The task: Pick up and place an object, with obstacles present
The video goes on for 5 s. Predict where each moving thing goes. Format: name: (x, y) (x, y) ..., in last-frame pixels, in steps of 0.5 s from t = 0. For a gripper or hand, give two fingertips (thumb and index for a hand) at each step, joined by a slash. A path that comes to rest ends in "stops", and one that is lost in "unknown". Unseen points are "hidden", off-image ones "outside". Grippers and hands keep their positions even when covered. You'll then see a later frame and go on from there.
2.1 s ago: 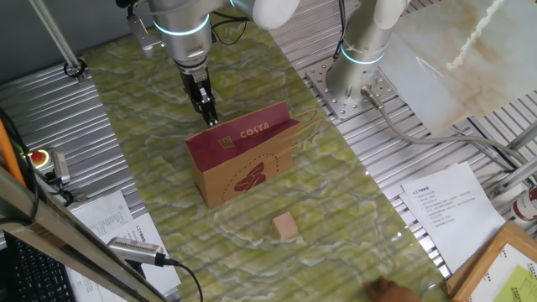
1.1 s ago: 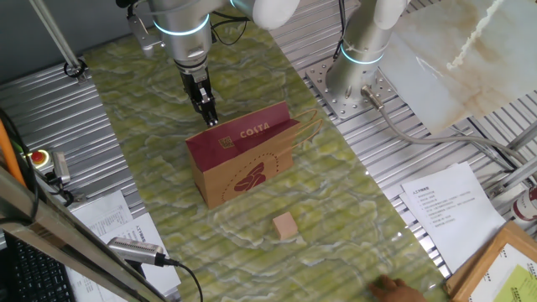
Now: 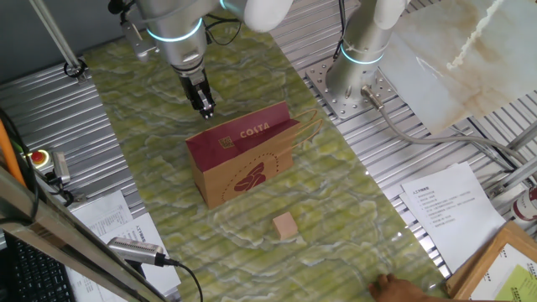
gripper: (206, 118)/(200, 108) (203, 112)/(203, 112) (203, 112)/(203, 112) (196, 113)/(196, 113) (195, 113)/(195, 113) (194, 113)/(194, 113) (195, 122)/(195, 122) (206, 142)/(206, 142) (208, 148)/(208, 148) (210, 152)/(210, 152) (221, 181)/(221, 181)

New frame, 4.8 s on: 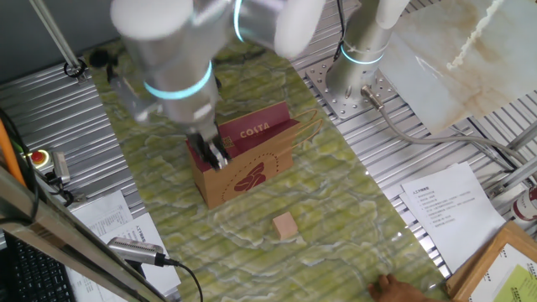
gripper: (215, 164)/(215, 164) (226, 188)/(226, 186) (228, 193)/(228, 192) (229, 192)/(228, 191) (229, 192)/(228, 191) (229, 192)/(228, 191) (230, 194)/(227, 189) (233, 199)/(224, 186) (236, 200)/(227, 186) (242, 207)/(234, 193) (249, 213)/(240, 200)

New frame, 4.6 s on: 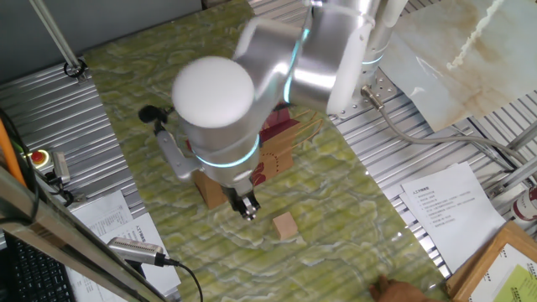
gripper: (247, 212)/(238, 198) (252, 215)/(243, 201) (260, 216)/(252, 202) (261, 216)/(252, 203) (261, 213)/(256, 206) (281, 222)/(273, 209) (290, 230)/(282, 217) (287, 229)/(279, 216) (289, 230)/(278, 214) (291, 235)/(276, 211) (290, 239)/(275, 213)

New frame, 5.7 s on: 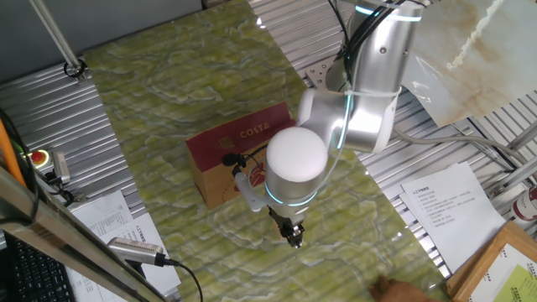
human hand: (372, 287)/(381, 278) (368, 278)/(369, 264) (365, 269)/(356, 251) (345, 250)/(336, 223) (321, 231)/(313, 196) (318, 239)/(299, 215) (325, 229)/(307, 199) (334, 238)/(319, 200) outside outside outside
gripper: (292, 240)/(276, 215) (294, 238)/(278, 213) (293, 239)/(279, 214) (292, 237)/(281, 218) (290, 232)/(281, 217) (291, 227)/(281, 212) (292, 227)/(282, 212) (293, 227)/(283, 213) (294, 226)/(284, 211) (291, 228)/(281, 213) (284, 223)/(274, 208)

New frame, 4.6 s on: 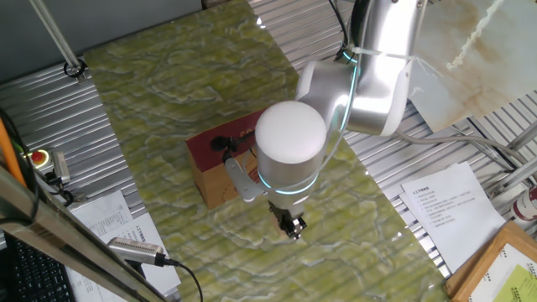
small wooden block: (284, 226) (279, 220) (277, 213) (276, 210) (276, 209) (275, 209) (272, 205) (271, 202) (266, 199) (255, 187) (244, 171)
gripper: (290, 229)/(280, 213) (283, 221)/(273, 205) (276, 205)/(265, 190) (275, 208)/(264, 193) (276, 211)/(265, 196) (278, 209)/(266, 194) (274, 201)/(262, 185) (273, 202)/(262, 187) (271, 200)/(260, 184) (258, 186)/(246, 170) (247, 164)/(233, 149)

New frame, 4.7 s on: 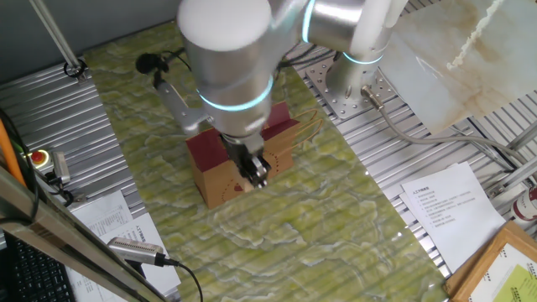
small wooden block: (250, 180) (241, 165) (232, 150) (222, 136) (223, 135) (219, 131) (206, 111) (202, 103) (199, 102) stops
gripper: (253, 179)/(241, 163) (241, 156)/(228, 142) (233, 143)/(218, 131) (230, 136)/(214, 125) (230, 135)/(216, 124) (224, 132)/(212, 119) (211, 110)/(199, 98) (207, 103)/(192, 95) (204, 102)/(188, 97) stops

